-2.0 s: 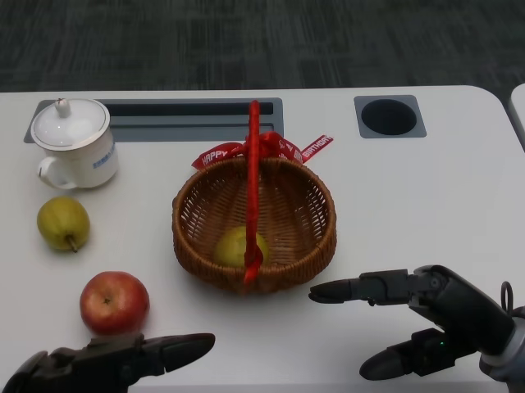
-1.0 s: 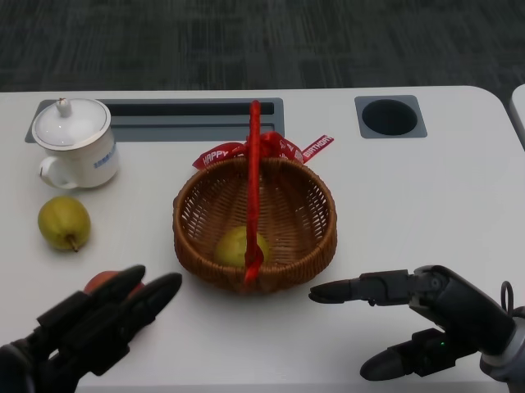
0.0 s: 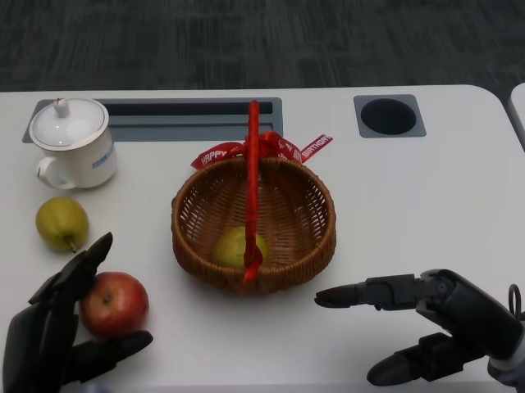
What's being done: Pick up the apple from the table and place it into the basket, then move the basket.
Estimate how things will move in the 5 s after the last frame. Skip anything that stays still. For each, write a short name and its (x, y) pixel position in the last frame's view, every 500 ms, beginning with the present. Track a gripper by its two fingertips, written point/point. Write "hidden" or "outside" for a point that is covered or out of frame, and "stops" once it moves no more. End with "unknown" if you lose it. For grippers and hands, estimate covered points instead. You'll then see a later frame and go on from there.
red apple: (115, 304) (113, 285) (127, 276) (129, 257) (131, 224) (166, 168) (203, 169) (232, 193) (228, 200) stops
left gripper: (152, 336)/(112, 233) (152, 313)/(106, 225) (167, 307)/(121, 215) (170, 297)/(128, 190) (171, 274)/(136, 151) (201, 217)/(175, 96) (229, 212)/(215, 111) (244, 221)/(243, 130) (244, 200)/(229, 97) (231, 220)/(218, 108) (186, 256)/(184, 145)
right gripper: (367, 377)/(314, 300) (370, 380)/(316, 300) (368, 378)/(315, 300) (364, 378)/(312, 301) (361, 379)/(308, 305) (359, 383)/(307, 309) (358, 388)/(308, 315) (358, 386)/(308, 314) (358, 385)/(309, 313) (380, 355)/(322, 280) (380, 290)/(311, 235)

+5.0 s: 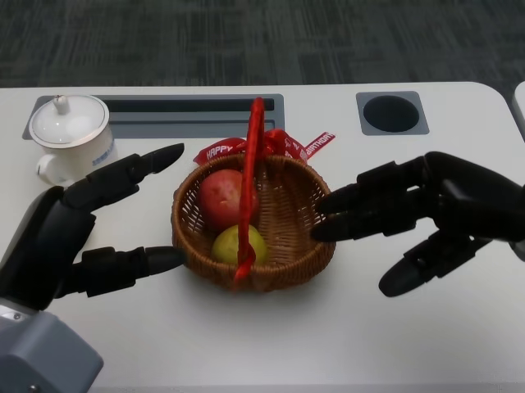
red apple: (228, 200) (228, 200) (228, 200) (228, 199) (233, 192) (312, 142) (374, 126) (431, 119) (424, 118) (425, 121) (429, 132)
wicker basket with red handle: (253, 218) (253, 218) (253, 217) (249, 225) (254, 211) (321, 160) (378, 143) (431, 135) (419, 138) (420, 138) (423, 140)
yellow-green pear: (240, 249) (240, 249) (240, 249) (235, 255) (238, 241) (295, 177) (347, 154) (398, 142) (384, 140) (385, 143) (391, 147)
left gripper: (186, 256)/(184, 145) (175, 278)/(176, 179) (171, 292)/(175, 198) (183, 292)/(181, 197) (178, 290)/(173, 196) (184, 319)/(180, 223) (186, 334)/(183, 236) (188, 346)/(185, 246) (198, 334)/(198, 238) (202, 324)/(202, 230) (192, 298)/(194, 206)
right gripper: (380, 290)/(311, 235) (349, 272)/(285, 228) (345, 273)/(282, 246) (328, 293)/(267, 279) (326, 278)/(279, 254) (348, 220)/(328, 184) (382, 197)/(372, 160) (418, 183)/(415, 149) (390, 198)/(387, 130) (386, 189)/(381, 114) (400, 172)/(386, 92)

